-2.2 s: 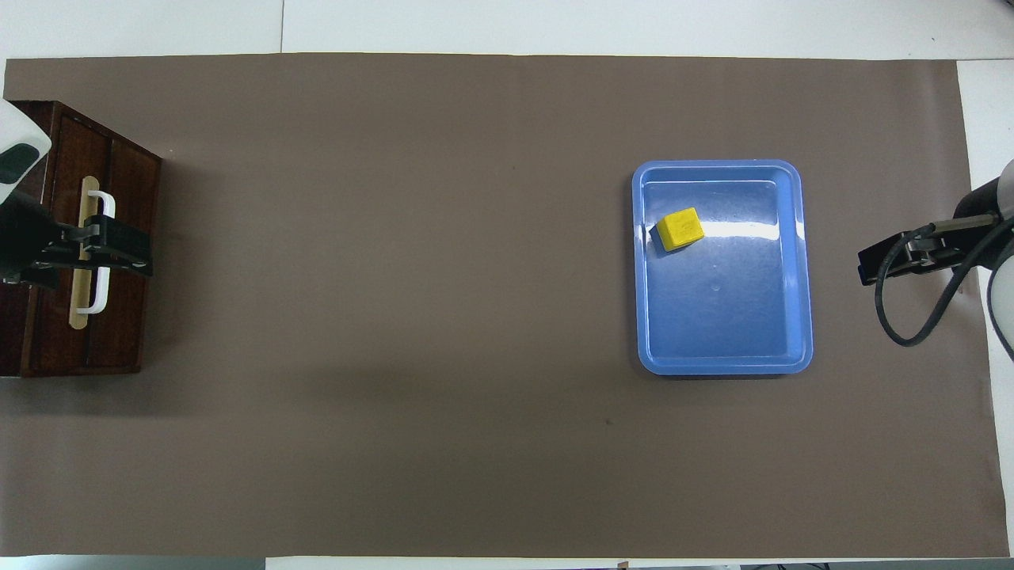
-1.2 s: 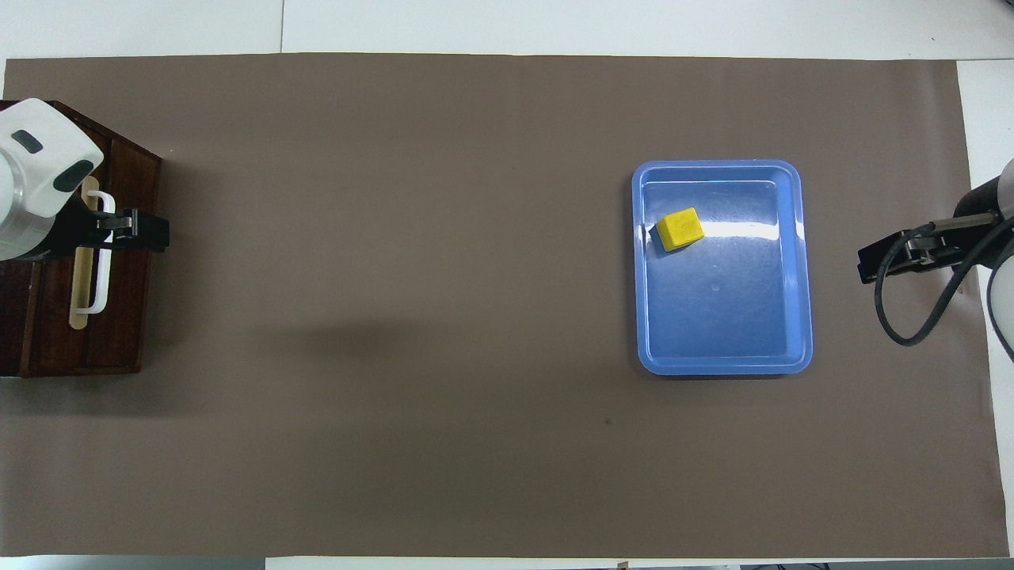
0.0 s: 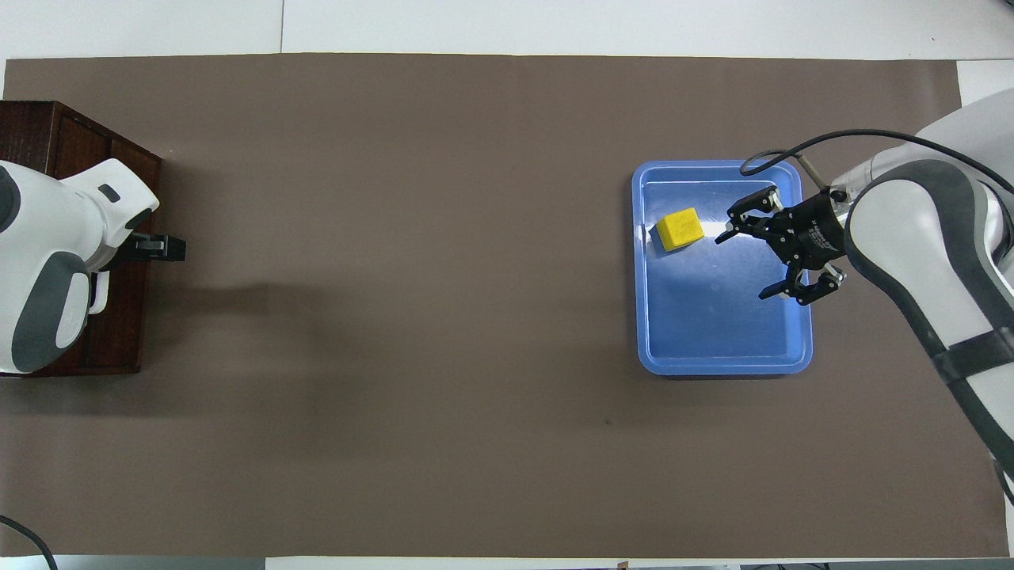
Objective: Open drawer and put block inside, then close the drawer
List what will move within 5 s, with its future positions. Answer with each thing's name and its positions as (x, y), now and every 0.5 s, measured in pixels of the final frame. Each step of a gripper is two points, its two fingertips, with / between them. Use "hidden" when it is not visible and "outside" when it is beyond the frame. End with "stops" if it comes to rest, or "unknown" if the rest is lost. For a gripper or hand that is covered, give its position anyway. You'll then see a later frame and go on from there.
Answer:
yellow block: (680, 230) (680, 230) (680, 230) (680, 230) (680, 230) (680, 230) (679, 229) (678, 227) (650, 209) (570, 212) (501, 221)
wooden drawer with white handle: (19, 239) (87, 239) (105, 239) (120, 239) stops
robot's left gripper: (171, 253)/(101, 250) (250, 250)/(184, 248) (286, 251)/(220, 254) (316, 206)/(258, 253) (339, 209)/(328, 282) (364, 237)/(358, 309) (353, 239)/(357, 310) (352, 242)/(357, 313) (352, 238)/(359, 308) (367, 222)/(386, 289) (464, 226)/(484, 291)
robot's right gripper: (752, 291)/(716, 239) (740, 265)/(713, 212) (721, 262)/(696, 211) (721, 250)/(697, 200) (698, 245)/(675, 194) (697, 243)/(673, 193) (696, 245)/(674, 201) (688, 239)/(673, 210) (665, 217)/(652, 184) (535, 238)/(524, 202) (505, 240)/(496, 203)

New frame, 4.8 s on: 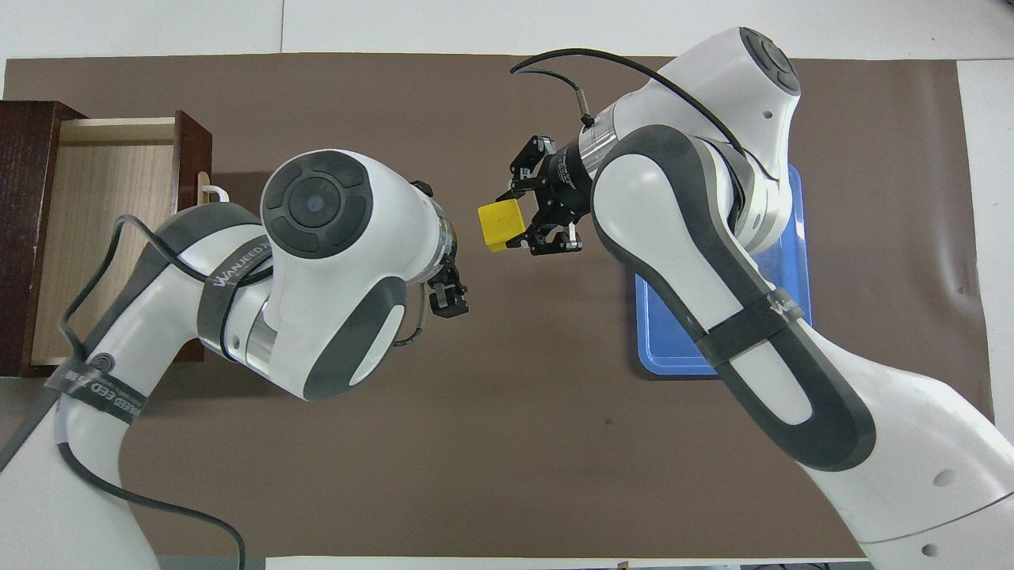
yellow block: (502, 225) (498, 216) (494, 214) (494, 214) (494, 215) (490, 217) (294, 212) (97, 210) (116, 230) (128, 250) hidden
robot's left gripper: (438, 220)/(458, 286) (477, 206)/(500, 267) (484, 196)/(508, 257) (484, 205)/(500, 247) (484, 205)/(500, 247) (448, 203)/(462, 238) (274, 185)/(282, 227) (75, 180)/(75, 225) (95, 208)/(89, 250) (193, 174)/(185, 248) (218, 194)/(213, 260)
robot's right gripper: (511, 241)/(502, 204) (513, 230)/(506, 193) (503, 236)/(495, 198) (504, 239)/(496, 201) (504, 239)/(496, 201) (518, 241)/(505, 174) (518, 240)/(505, 174) (536, 229)/(525, 161) (656, 227)/(623, 161) (805, 234)/(739, 202) (927, 237)/(841, 242)

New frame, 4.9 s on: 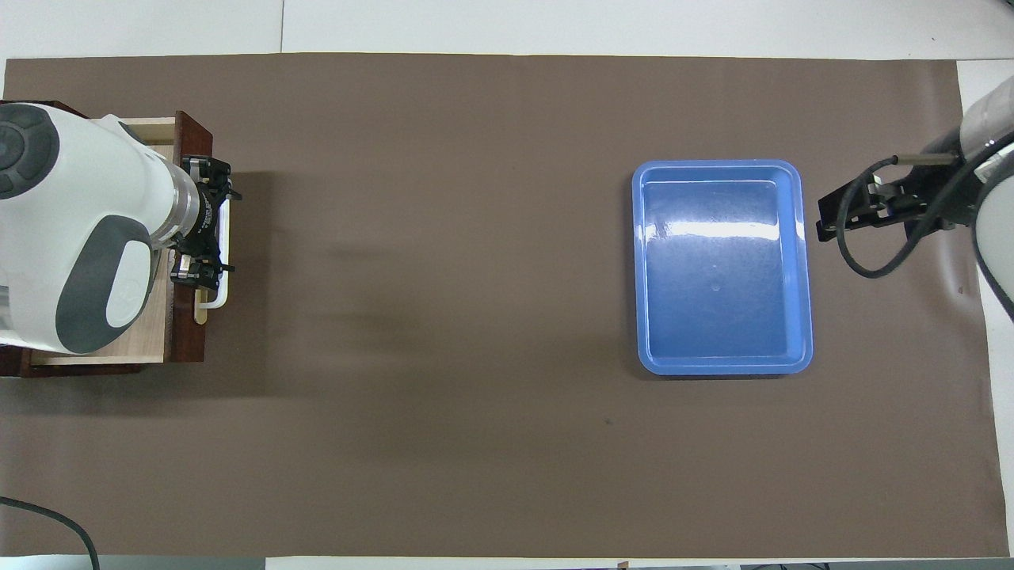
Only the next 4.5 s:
wooden drawer with white handle: (120, 239) (79, 241) (19, 239) stops
robot's left gripper: (231, 197)/(226, 263) (157, 187)/(144, 253) (74, 190)/(56, 255) (96, 189)/(69, 255) (113, 249)/(37, 302) (138, 277)/(51, 298) (143, 268)/(54, 285) (140, 268)/(52, 285) (145, 272)/(58, 287) (154, 276)/(70, 290)
robot's right gripper: (905, 231)/(823, 231) (955, 249)/(870, 264) (960, 277)/(876, 288) (983, 276)/(896, 285) stops

